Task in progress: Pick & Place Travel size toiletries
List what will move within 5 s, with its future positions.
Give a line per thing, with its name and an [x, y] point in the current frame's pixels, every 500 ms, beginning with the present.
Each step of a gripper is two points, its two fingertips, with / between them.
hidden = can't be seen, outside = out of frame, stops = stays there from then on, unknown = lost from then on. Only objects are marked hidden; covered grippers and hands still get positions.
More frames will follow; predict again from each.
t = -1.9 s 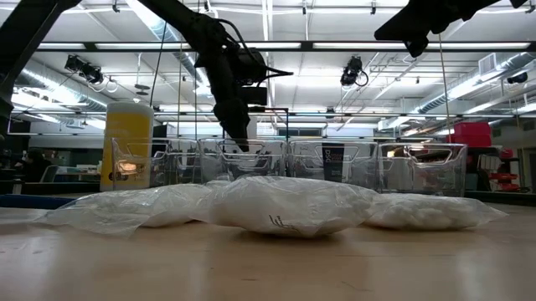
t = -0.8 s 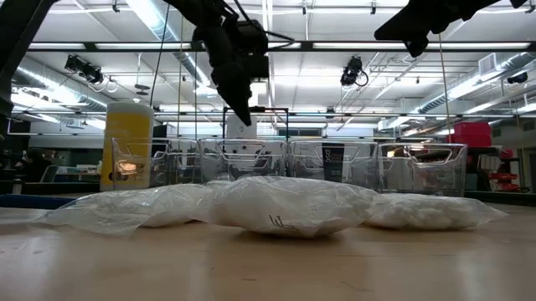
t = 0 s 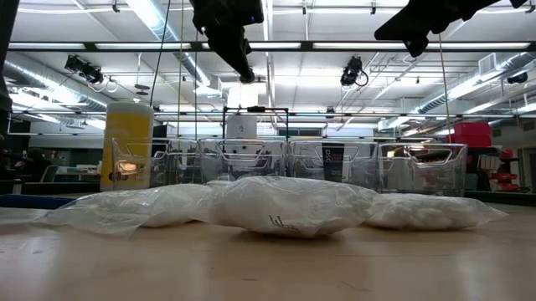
robot's left gripper: [247, 77]/[247, 77] [251, 55]/[250, 54] [240, 42]/[239, 42] [203, 12]/[203, 11] [174, 4]/[174, 4] [137, 57]/[137, 57] [71, 118]/[71, 118] [41, 147]/[39, 146] [67, 149]/[56, 144] [78, 150]/[57, 142] [65, 177]/[42, 175]

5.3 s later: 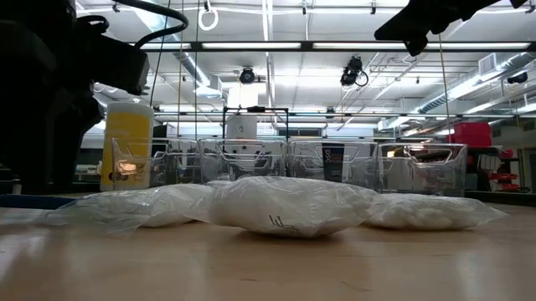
dark blue razor: [38, 202] [38, 202] [38, 202] [38, 202] [38, 203] [36, 204] [35, 202] [37, 194] [59, 186] [74, 154] [100, 104]
robot's left gripper: [66, 184]/[42, 184] [70, 183]/[45, 183] [64, 182]/[44, 176] [57, 198]/[36, 200] [36, 206]/[19, 208] [22, 208]/[12, 208] [20, 208]/[13, 208] [13, 190]/[5, 190] [39, 187]/[34, 186] [51, 165]/[46, 164] [82, 102]/[79, 99]

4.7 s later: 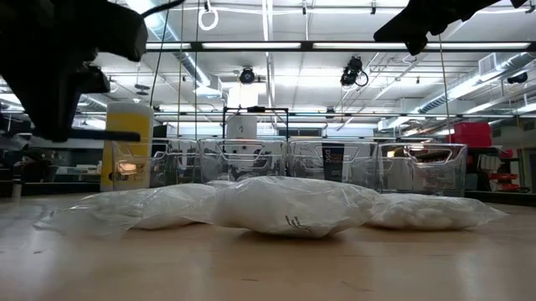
dark blue razor: [74, 134] [117, 84] [208, 69] [241, 42] [270, 13] hidden hidden [293, 2] stops
robot's left gripper: [62, 137]/[57, 135] [117, 91]/[115, 87] [209, 75]/[210, 71] [264, 25]/[265, 21] [276, 5]/[276, 1] outside outside outside outside stops
robot's right gripper: [376, 38]/[375, 38] [376, 38]/[375, 38] [376, 38]/[375, 38] [376, 38]/[375, 38] [372, 30]/[372, 31] [364, 4]/[364, 5] outside outside outside outside outside

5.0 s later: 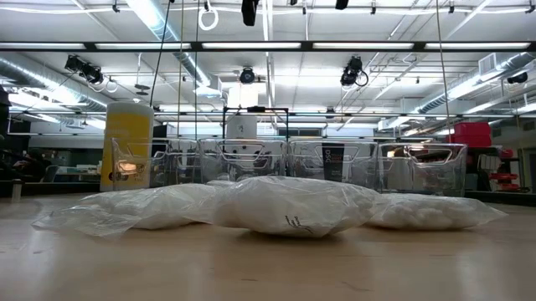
dark blue razor: [293, 0] [293, 0] [293, 0] [293, 0] hidden hidden hidden hidden hidden [339, 2] [364, 5]

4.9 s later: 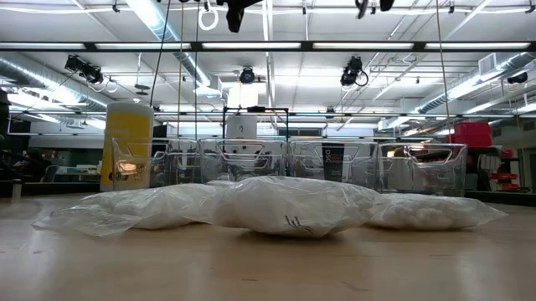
dark blue razor: [361, 4] [374, 10] [374, 15] [382, 50] [389, 82] [390, 110] [398, 145] [403, 161] [400, 173] [396, 184] [394, 191]
robot's right gripper: outside outside outside [370, 35]/[371, 37] [373, 77]/[375, 78] [374, 103]/[376, 104] [386, 150]/[388, 151] [391, 158]/[393, 158] [389, 158]/[394, 159] [388, 157]/[395, 159] [379, 135]/[384, 137]

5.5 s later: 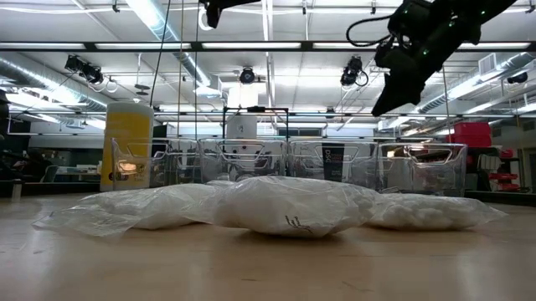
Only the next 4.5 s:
robot's left gripper: outside outside outside outside [200, 1]/[199, 0] [175, 64]/[174, 63] [173, 116]/[172, 116] [182, 134]/[182, 134] [184, 139]/[184, 138] [206, 158]/[206, 158]
robot's right gripper: [373, 113]/[374, 114] [365, 89]/[365, 90] [362, 66]/[361, 67] [369, 55]/[368, 56] [375, 42]/[375, 43] [376, 41]/[375, 42] [374, 43]/[374, 44] [374, 43]/[374, 44] [374, 43]/[374, 44] [371, 39]/[370, 39]

